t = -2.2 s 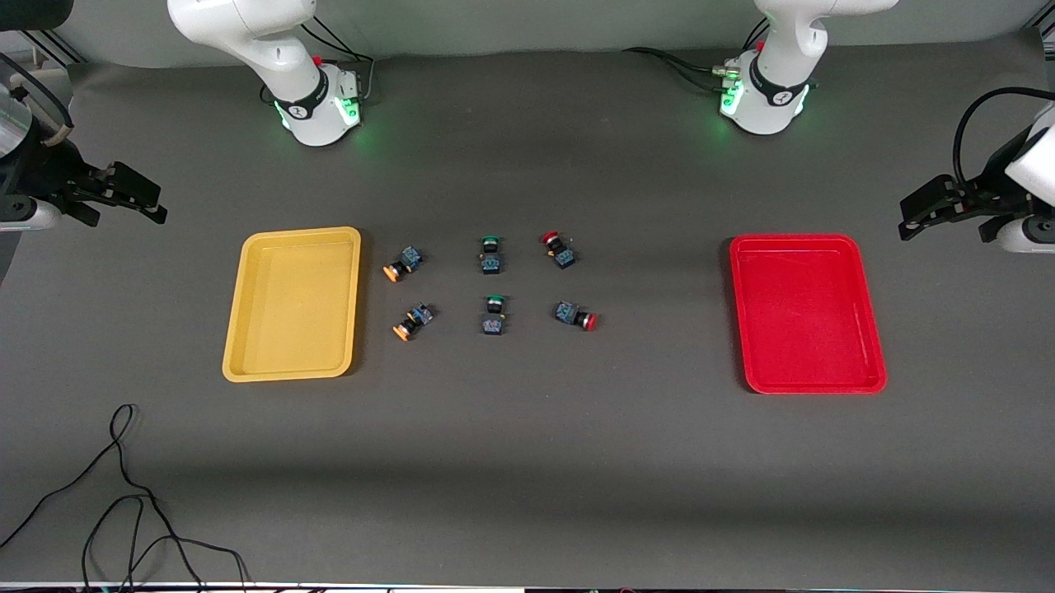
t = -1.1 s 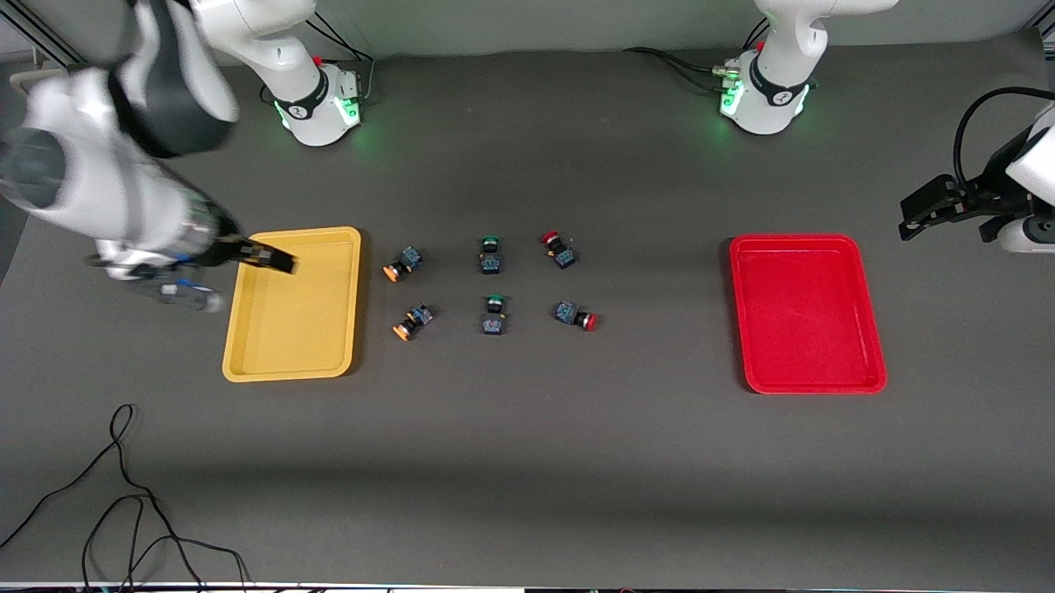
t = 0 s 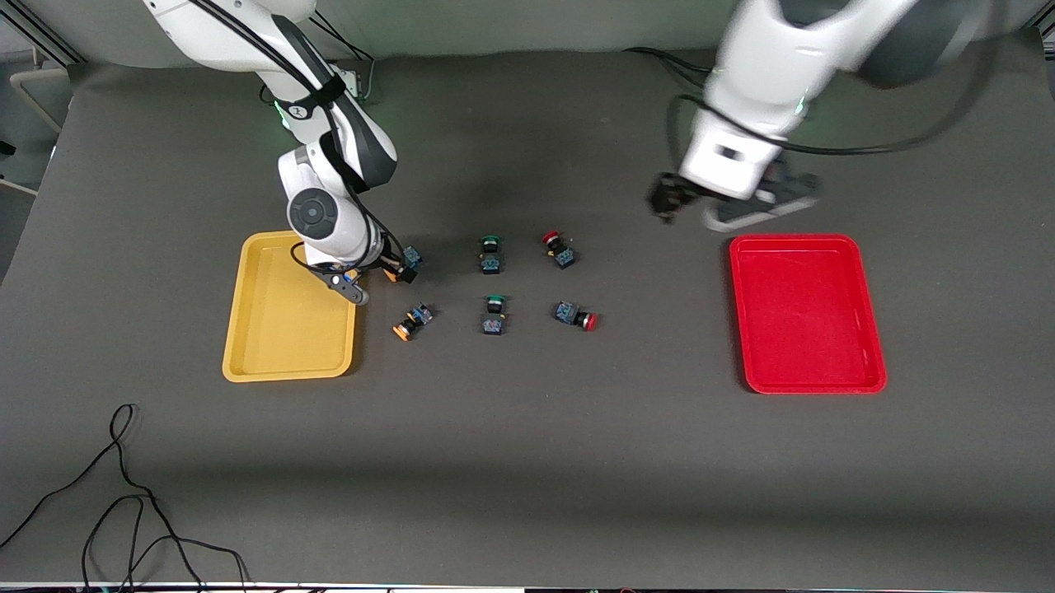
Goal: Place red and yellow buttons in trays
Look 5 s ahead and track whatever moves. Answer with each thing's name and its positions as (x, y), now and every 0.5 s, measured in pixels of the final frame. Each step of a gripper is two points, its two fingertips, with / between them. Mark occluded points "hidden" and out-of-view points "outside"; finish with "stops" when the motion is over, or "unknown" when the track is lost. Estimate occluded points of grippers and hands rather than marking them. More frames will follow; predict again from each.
yellow push button: (402, 264) (402, 264) (402, 264) (399, 264) (340, 249) (292, 253) (286, 260) (289, 266) stops
red push button: (559, 249) (559, 249) (559, 249) hidden hidden hidden hidden hidden (776, 306) stops
robot's left gripper: (665, 220)/(722, 201) (541, 214)/(588, 190) (530, 248)/(570, 226) (545, 258)/(582, 239) (555, 264)/(578, 250) (559, 275)/(574, 266) (607, 269)/(627, 264) (754, 281)/(775, 281) (774, 316)/(793, 317) (773, 319)/(816, 323) (756, 311)/(806, 307)
robot's right gripper: (375, 251)/(407, 274) (387, 248)/(418, 272) (392, 253)/(414, 270) (398, 259)/(411, 269) (344, 243)/(358, 253) (277, 246)/(291, 256) (280, 262)/(293, 271) (282, 263)/(297, 273) (270, 258)/(300, 280) (230, 277)/(264, 304) (331, 304)/(366, 335)

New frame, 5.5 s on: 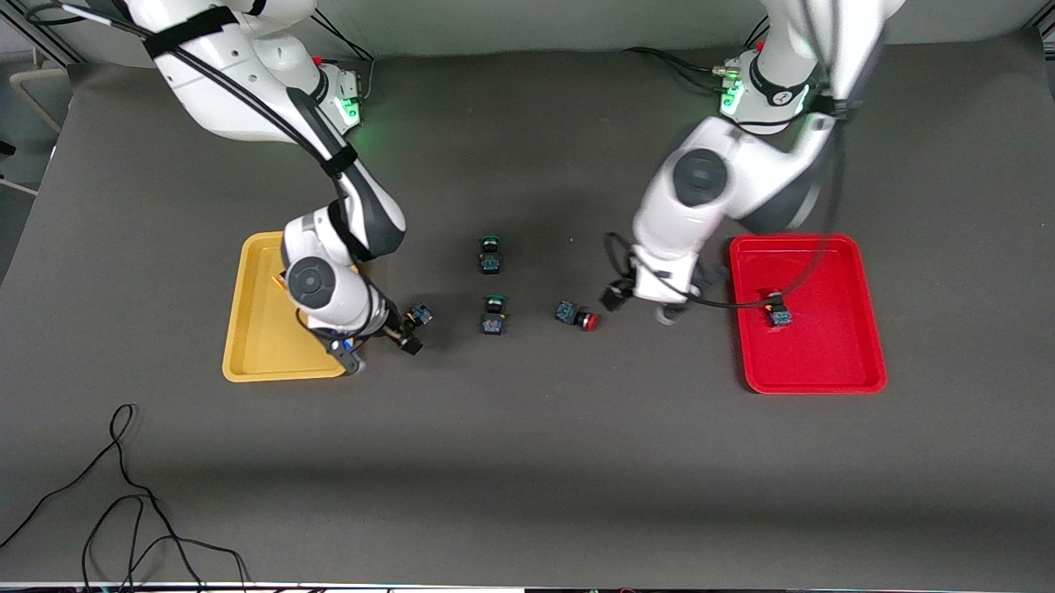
yellow push button: (412, 321) (412, 321) (402, 319) (337, 309) (256, 307) (251, 318) (279, 324) (301, 328) stops
red push button: (575, 316) (575, 316) (575, 318) (578, 324) (582, 329) hidden (828, 305) (820, 311) stops
robot's left gripper: (616, 306)/(653, 278) (574, 308)/(591, 270) (566, 331)/(581, 294) (571, 329)/(577, 313) (596, 323)/(610, 308) (722, 307)/(742, 299) (821, 310)/(841, 306) (814, 316)/(842, 314) (850, 312)/(902, 307) (890, 269)/(951, 265) (865, 238)/(930, 238)
robot's right gripper: (385, 316)/(414, 345) (402, 305)/(427, 331) (410, 315)/(420, 325) (344, 303)/(355, 315) (225, 295)/(237, 306) (264, 312)/(274, 321) (281, 319)/(290, 327) (299, 322)/(309, 331) (257, 324)/(283, 346) (149, 276)/(193, 291) (96, 230)/(154, 233)

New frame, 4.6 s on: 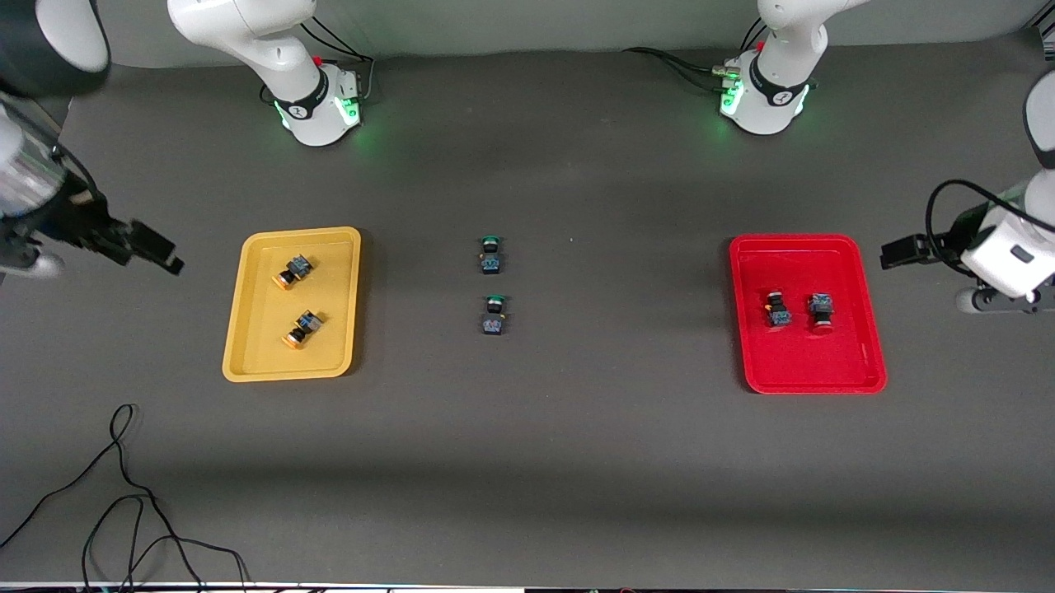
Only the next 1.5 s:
robot's left gripper: (885, 263)/(947, 259) (868, 233)/(935, 234) stops
robot's right gripper: (131, 261)/(179, 270) (86, 228)/(145, 230) (80, 228)/(140, 228) (71, 225)/(134, 227)

